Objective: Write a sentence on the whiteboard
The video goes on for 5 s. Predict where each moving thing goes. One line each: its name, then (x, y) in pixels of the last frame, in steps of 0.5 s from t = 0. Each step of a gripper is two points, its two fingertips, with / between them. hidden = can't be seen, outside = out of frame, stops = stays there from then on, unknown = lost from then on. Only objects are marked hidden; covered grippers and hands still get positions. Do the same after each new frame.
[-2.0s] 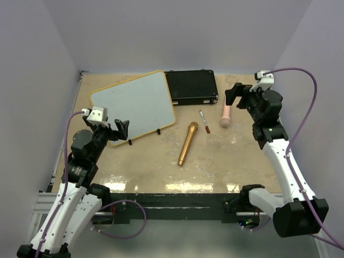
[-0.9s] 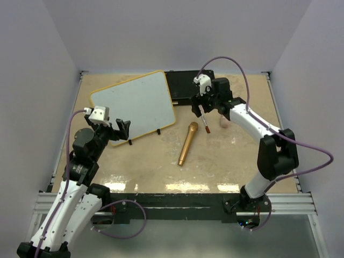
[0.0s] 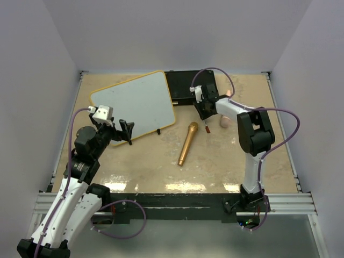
white marker pen: (204, 120) (208, 112) (209, 106) (205, 107) (203, 108) (191, 119) (182, 129) (181, 136) (181, 137) (180, 135) (178, 135)
red marker cap: (207, 130) (213, 122) (213, 117) (208, 118) (205, 119) (186, 127) (173, 135) (171, 142) (171, 144) (171, 141) (169, 141)
robot's left gripper: (114, 118)/(133, 122) (140, 123)/(152, 129) (184, 131)/(194, 134) (203, 121)/(212, 122) (207, 118)/(209, 119) (189, 120)/(189, 121) (173, 141)/(173, 142) (172, 145)/(173, 145) (172, 145)/(173, 146) (160, 132)/(165, 144) (164, 138)/(168, 151)
robot's right gripper: (202, 117)/(206, 115) (206, 115)/(208, 115) (207, 102)/(208, 102) (203, 103)/(204, 103) (203, 103)/(204, 103) (204, 110)/(211, 100) (190, 139)/(187, 120) (180, 144)/(178, 136) (178, 141)/(177, 139) (181, 135)/(180, 133) (180, 134)/(179, 132)

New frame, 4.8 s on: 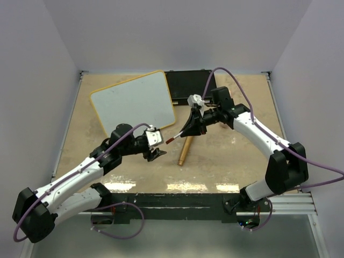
white marker pen: (178, 135) (177, 136) (177, 138) (177, 141) (176, 143) (178, 135) (188, 120) (197, 109) (199, 107) (202, 104) (203, 104)
red marker cap: (169, 141) (167, 141) (167, 143) (167, 145) (165, 146) hidden hidden (163, 150) hidden hidden hidden
robot's left gripper: (162, 139)/(166, 152) (168, 139)/(170, 147) (168, 143)/(169, 145) (167, 147)/(167, 149) (165, 149)/(165, 151) (163, 143)/(164, 144) (158, 141)/(159, 143) (163, 153)/(164, 154) (182, 127)/(183, 127) (182, 122)/(187, 123) (160, 103)/(170, 107)
robot's right gripper: (180, 135)/(180, 133) (178, 136)/(178, 134) (179, 142)/(176, 131) (178, 147)/(175, 135) (175, 146)/(174, 144) (176, 141)/(175, 139) (194, 125)/(194, 123) (199, 113)/(200, 111) (201, 111)/(202, 109) (205, 109)/(206, 107) (206, 108)/(207, 107)

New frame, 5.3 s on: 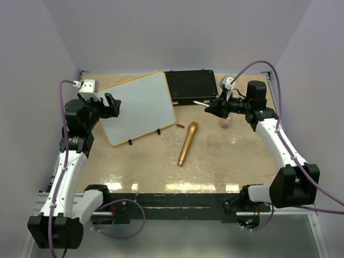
yellow-framed whiteboard: (134, 108) (134, 108) (134, 108) (134, 108) (135, 107) (135, 104) (135, 99) (146, 101) (167, 108) (185, 120) (193, 126)
white marker pen: (204, 104) (200, 106) (195, 109) (192, 111) (192, 111) (192, 111) (192, 111) (194, 111) (200, 109) (203, 114) (204, 119)
robot's left gripper: (104, 100)/(121, 101) (89, 103)/(108, 101) (83, 104)/(100, 101) (95, 104)/(105, 103) (104, 105)/(106, 105) (107, 103)/(108, 103) (107, 97)/(107, 97) (117, 98)/(117, 98) (138, 107)/(138, 108) (162, 121)/(162, 121) (170, 125)/(170, 125)
robot's right gripper: (205, 109)/(206, 107) (202, 111)/(203, 109) (197, 114)/(197, 112) (195, 115)/(195, 113) (195, 115)/(195, 113) (195, 116)/(195, 114) (195, 116)/(195, 114) (196, 118)/(196, 116) (204, 112)/(205, 110) (209, 116)/(210, 114) (209, 122)/(209, 120)

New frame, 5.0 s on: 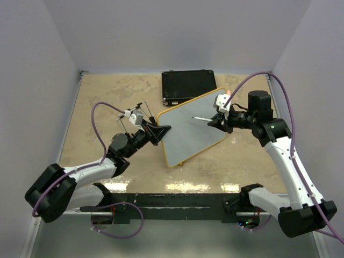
yellow-framed whiteboard: (193, 126) (194, 127) (195, 129) (193, 130) (192, 130) (192, 129) (192, 130) (193, 133) stops
white marker pen: (204, 119) (201, 122) (199, 127) (199, 129) (196, 129) (191, 128) (187, 128) (186, 132) (187, 137) (192, 138) (199, 138)
robot's left gripper: (169, 125)/(170, 125) (171, 127)/(172, 128) (172, 131)/(172, 132) (170, 133)/(170, 133) (165, 131)/(165, 132) (166, 128)/(167, 129) (167, 131)/(167, 131) (168, 135)/(168, 135) stops
robot's right gripper: (209, 122)/(209, 120) (204, 125)/(205, 123) (204, 129)/(204, 127) (204, 132)/(204, 129) (203, 132)/(204, 130) (203, 130)/(203, 127) (192, 128)/(193, 126) (191, 137)/(191, 134) (192, 139)/(192, 137) (198, 140)/(198, 138) (203, 140)/(203, 137)

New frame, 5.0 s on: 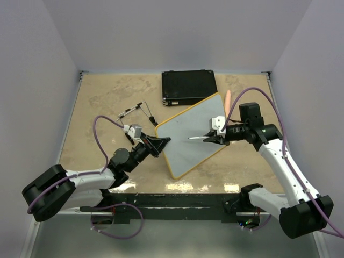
white marker pen: (199, 138) (199, 131) (192, 128) (194, 128) (194, 130) (194, 131) (193, 133) (193, 136) (193, 140) stops
robot's right gripper: (203, 139)/(203, 137) (203, 134)/(204, 132) (197, 130)/(197, 128) (199, 130)/(199, 128) (202, 131)/(203, 128) (202, 135)/(203, 132) (198, 136)/(198, 133) (197, 142)/(197, 140) stops

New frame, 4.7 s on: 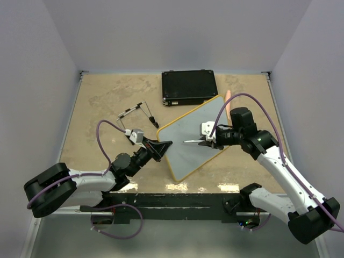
white marker pen: (194, 141) (193, 142) (193, 145) (193, 146) (193, 145) (193, 145) (193, 145) (193, 143) (189, 136) (185, 131) (185, 130)
robot's right gripper: (199, 142)/(199, 140) (198, 143)/(198, 141) (198, 146)/(198, 144) (198, 147)/(198, 144) (198, 146)/(198, 144) (198, 146)/(198, 144) (198, 146)/(198, 144) (198, 145)/(198, 142) (194, 139)/(195, 136) (189, 132)/(190, 130) (189, 132)/(189, 130)

